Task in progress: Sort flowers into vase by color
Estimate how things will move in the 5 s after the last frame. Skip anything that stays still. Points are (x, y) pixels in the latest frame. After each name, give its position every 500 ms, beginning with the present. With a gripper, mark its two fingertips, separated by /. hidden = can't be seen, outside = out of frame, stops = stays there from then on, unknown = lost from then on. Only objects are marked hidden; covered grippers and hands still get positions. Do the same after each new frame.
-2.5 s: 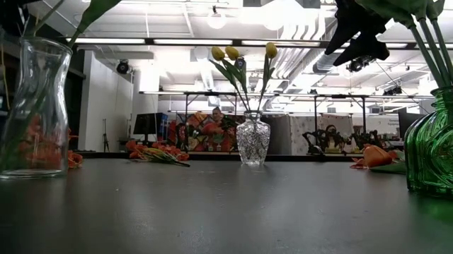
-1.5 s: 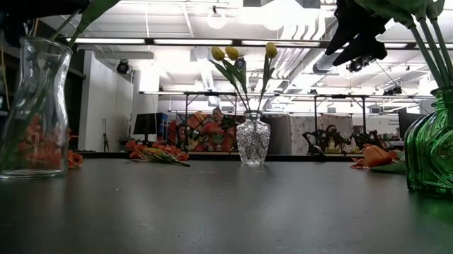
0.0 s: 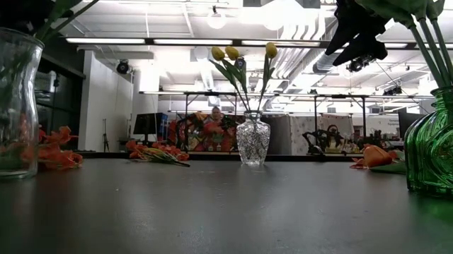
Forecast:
right gripper: (326, 54)/(333, 65) (325, 53)/(333, 65) (325, 53)/(332, 64) (324, 52)/(332, 63) (324, 51)/(331, 63) (324, 51)/(331, 63) (324, 51)/(331, 63) (324, 51)/(331, 63) (318, 44)/(323, 56) (385, 92)/(390, 94) (392, 124)/(401, 128)

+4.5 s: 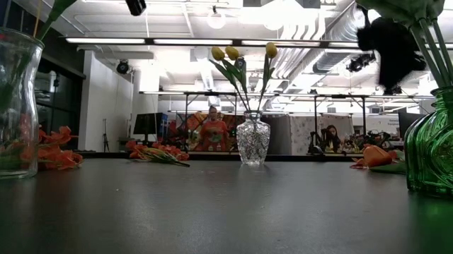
orange tulip: (393, 160) (393, 160) (393, 160) (390, 160) (389, 160) (389, 160) (390, 160) (390, 160) (368, 111) (309, 56) (234, 18)
pink tulips with green leaves: (421, 32) (421, 32) (421, 32) (421, 32) (421, 32) (421, 32) (422, 31) (426, 27) stops
right gripper: (385, 92)/(390, 94) (392, 124)/(401, 128) (399, 153)/(413, 158) (389, 154)/(406, 159) (395, 155)/(412, 159) (406, 156)/(422, 159) (408, 163)/(421, 165) (406, 170)/(413, 172) (364, 112)/(368, 113) outside outside

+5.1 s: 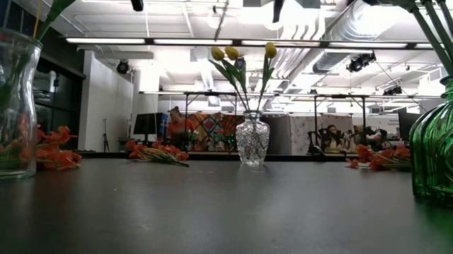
orange tulip: (224, 13) hidden hidden hidden (37, 20) (31, 47) (26, 57) (23, 61) stops
right gripper: outside outside outside outside outside outside outside outside (183, 44)/(197, 59) (158, 127)/(176, 138) (148, 145)/(177, 150)

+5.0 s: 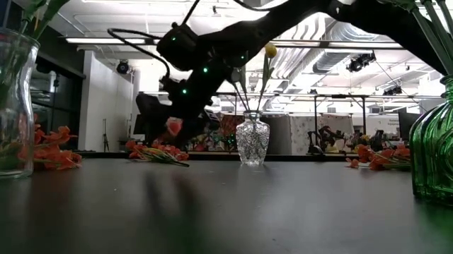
orange flower sprig with yellow buds: (157, 153) (157, 153) (157, 153) (152, 119) (146, 84) hidden hidden (318, 45) (349, 106) (372, 146) (375, 150)
orange blossom spray: (384, 158) (384, 158) (384, 158) (386, 158) (389, 158) (389, 158) (389, 158) (389, 158) (389, 158) (392, 158) (395, 159)
pink tulips with green leaves: (429, 25) (429, 25) (429, 25) (432, 23) (435, 20) (435, 20) (435, 20) (434, 49) (432, 123) (430, 167) (430, 167)
right gripper: (148, 146)/(178, 150) (158, 153)/(183, 154) (158, 154)/(183, 156) (172, 119)/(188, 120) (185, 83)/(192, 84) outside outside (356, 32)/(360, 34) (395, 89)/(400, 91) (432, 127)/(435, 129) (440, 109)/(442, 111)

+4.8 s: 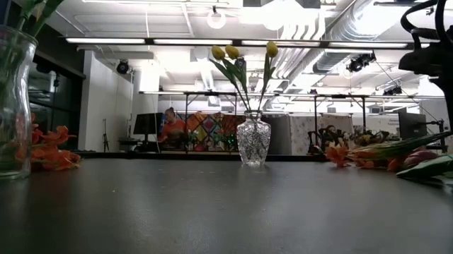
orange flower sprig with yellow buds: (379, 150) (369, 150) (369, 150) (367, 150) stops
pink tulips with green leaves: (430, 167) (430, 167) (430, 167) (428, 167) (425, 166) (424, 166) (426, 167) (428, 167) (428, 167) (428, 167) (396, 160)
right gripper: (452, 131)/(452, 134) (423, 76)/(427, 76) outside outside outside outside outside outside outside outside outside

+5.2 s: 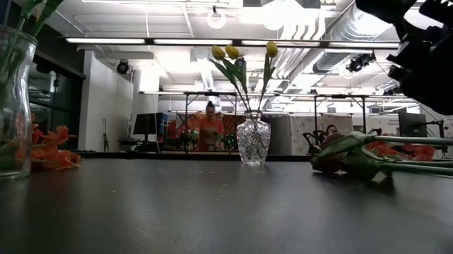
green glass vase: hidden hidden hidden (320, 90) (313, 138) (298, 149) (302, 149) (311, 148) (316, 148) stops
pink tulips with green leaves: (375, 155) (349, 111) (323, 66) (297, 21) (280, 42) (273, 46) (283, 46) stops
right gripper: outside outside outside (308, 55)/(319, 59) (299, 103)/(307, 107) (287, 110)/(294, 114) (291, 108)/(299, 113) (290, 68)/(302, 85) (290, 44)/(304, 68) outside outside

